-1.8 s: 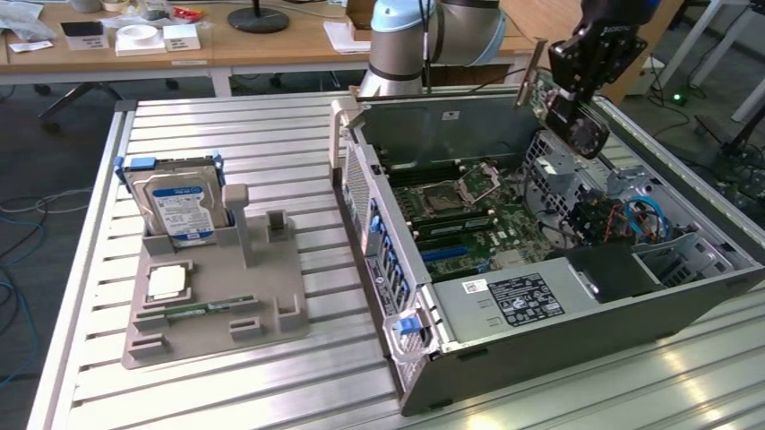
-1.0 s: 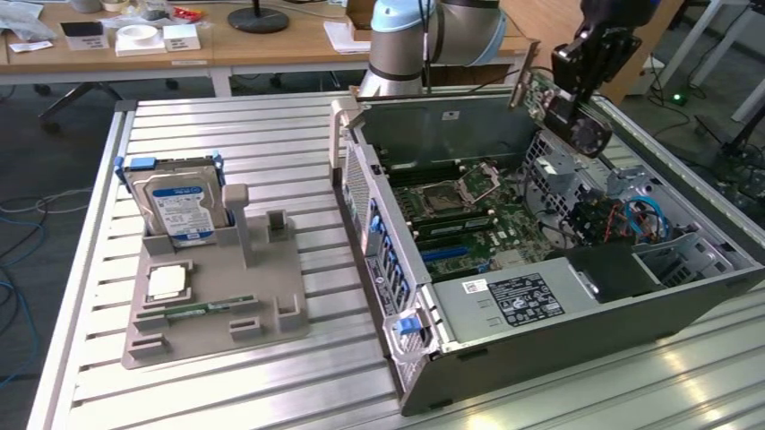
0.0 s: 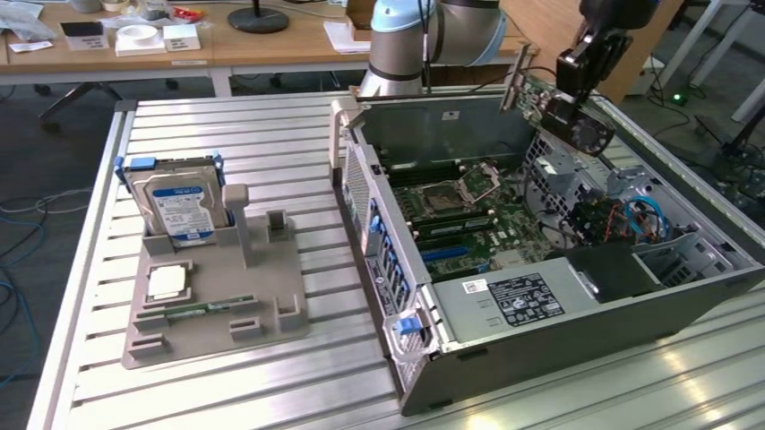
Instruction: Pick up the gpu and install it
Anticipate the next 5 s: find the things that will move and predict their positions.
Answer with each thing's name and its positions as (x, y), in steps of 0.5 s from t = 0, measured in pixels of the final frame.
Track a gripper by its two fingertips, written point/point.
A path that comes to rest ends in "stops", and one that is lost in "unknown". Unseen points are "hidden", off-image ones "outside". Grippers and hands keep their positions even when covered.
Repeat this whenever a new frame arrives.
graphics card with metal bracket: (561, 113) (559, 113) (556, 114) (553, 115) (552, 115) (550, 116) (548, 117) (546, 117) stops

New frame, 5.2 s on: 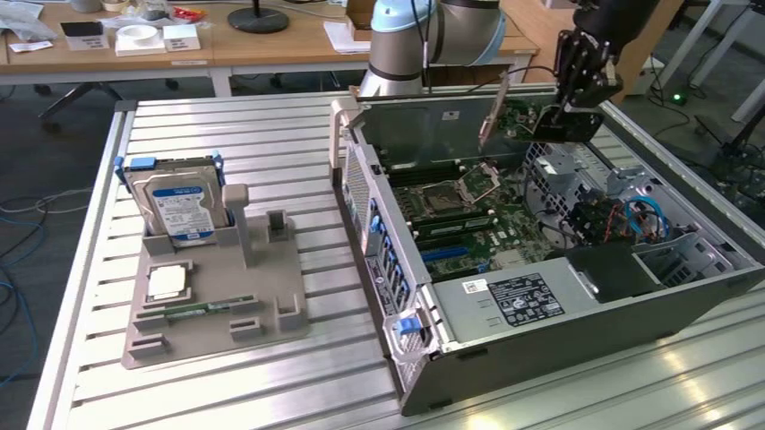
graphics card with metal bracket: (540, 121) (540, 121) (540, 122) (538, 124) (536, 126) (534, 128) (530, 130) (526, 132) (527, 135) (525, 139) (521, 141)
gripper: (556, 114)/(560, 121) (556, 114)/(560, 121) (556, 114)/(560, 121) (555, 115)/(560, 122) (555, 116)/(561, 123) (547, 121)/(554, 128) (545, 121)/(551, 128) (539, 122)/(545, 129) (541, 127)/(547, 134) (538, 131)/(544, 139) (535, 133)/(541, 140)

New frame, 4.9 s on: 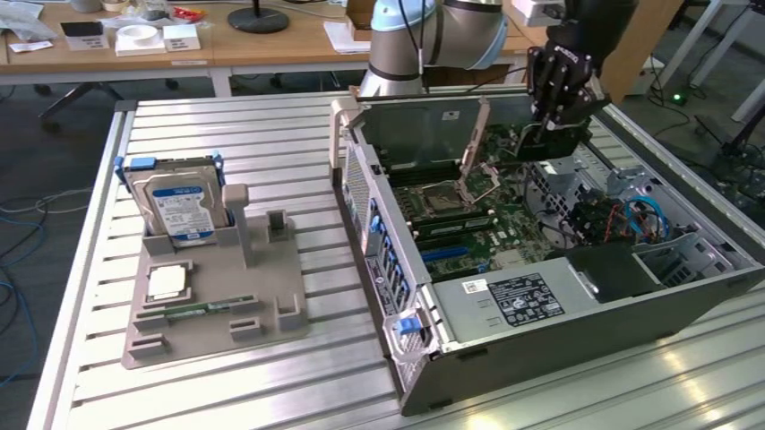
graphics card with metal bracket: (522, 141) (514, 143) (509, 145) (505, 147) (504, 148) stops
gripper: (536, 133)/(542, 140) (526, 134)/(532, 142) (521, 137)/(527, 145) (518, 140)/(524, 148) stops

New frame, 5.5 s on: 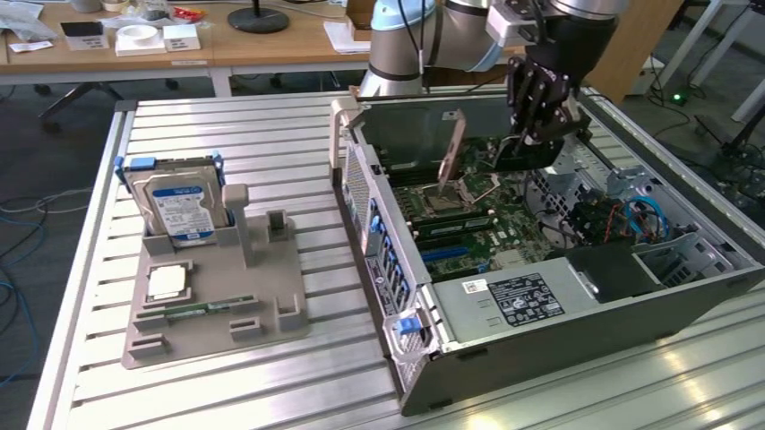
graphics card with metal bracket: (501, 154) (499, 157) (497, 159) (497, 161) (496, 163) (495, 166) (493, 169) (492, 171) (490, 174) (489, 176) (486, 178)
gripper: (514, 145)/(520, 153) (511, 149)/(517, 157) (511, 150)/(516, 158) (511, 150)/(516, 159) (513, 154)/(518, 163) (513, 157)/(518, 166) (512, 159)/(517, 167) (508, 163)/(513, 171) (504, 167)/(509, 175) stops

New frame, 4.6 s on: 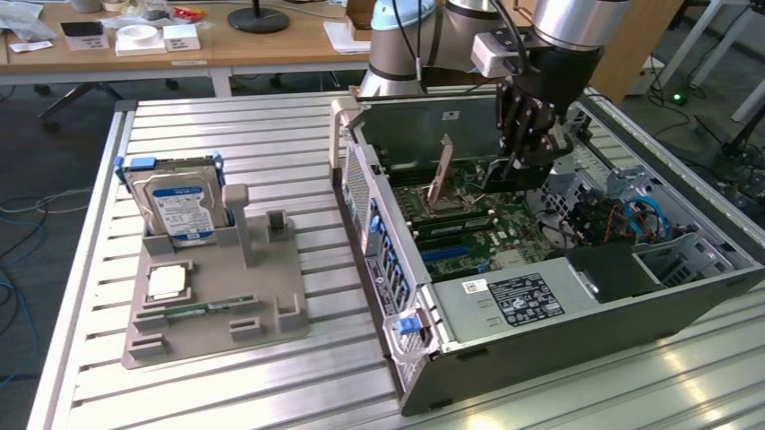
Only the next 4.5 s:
graphics card with metal bracket: (489, 176) (485, 179) (482, 184) (479, 188) (477, 190) (476, 195) (476, 201) (475, 205) stops
gripper: (503, 167)/(509, 176) (499, 171)/(504, 180) (495, 176)/(500, 184) (492, 181)/(497, 189) (491, 183)/(496, 192) (490, 188)/(495, 197) (490, 194)/(495, 203) (490, 199)/(495, 208) stops

